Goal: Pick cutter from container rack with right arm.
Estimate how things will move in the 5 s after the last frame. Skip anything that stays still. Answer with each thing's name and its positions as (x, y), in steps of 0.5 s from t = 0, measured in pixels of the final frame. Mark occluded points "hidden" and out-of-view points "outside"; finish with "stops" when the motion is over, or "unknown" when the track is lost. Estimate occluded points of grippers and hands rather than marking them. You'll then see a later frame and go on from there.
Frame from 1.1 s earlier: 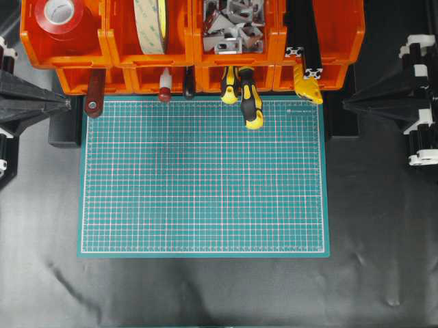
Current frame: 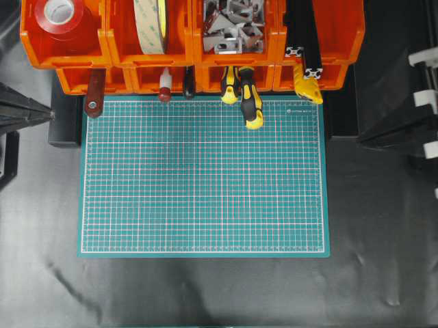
yellow cutter: (305, 75) (305, 75) (305, 75) (305, 75) (305, 75) (305, 75) (302, 75) (300, 82) (307, 105) (285, 152) (241, 203)
robot's left gripper: (43, 113) (41, 114) (41, 114) (42, 114) (38, 114) (34, 115) (34, 116) (34, 117) (35, 117) (32, 115) (25, 115)
robot's right gripper: (375, 145) (355, 134) (341, 147) (329, 134) (309, 128) (305, 113) (303, 111) (300, 116) (308, 143) (292, 193) (249, 263)

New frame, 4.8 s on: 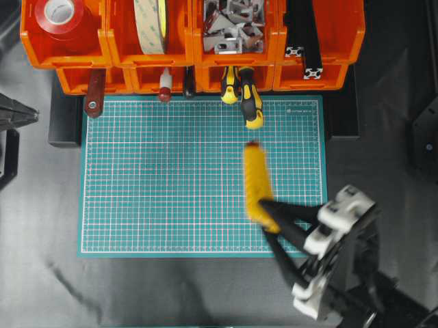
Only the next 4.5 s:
yellow cutter: (259, 187) (219, 217) (209, 206) (200, 195) (196, 192) (199, 197) (197, 193) (200, 187) (203, 183) (206, 182)
robot's left gripper: (27, 115) (23, 119) (16, 114) (18, 115) (20, 116) stops
robot's right gripper: (264, 245) (235, 265) (218, 221) (202, 214) (219, 230) (218, 229) (213, 220) (221, 214) (225, 215) (243, 216)

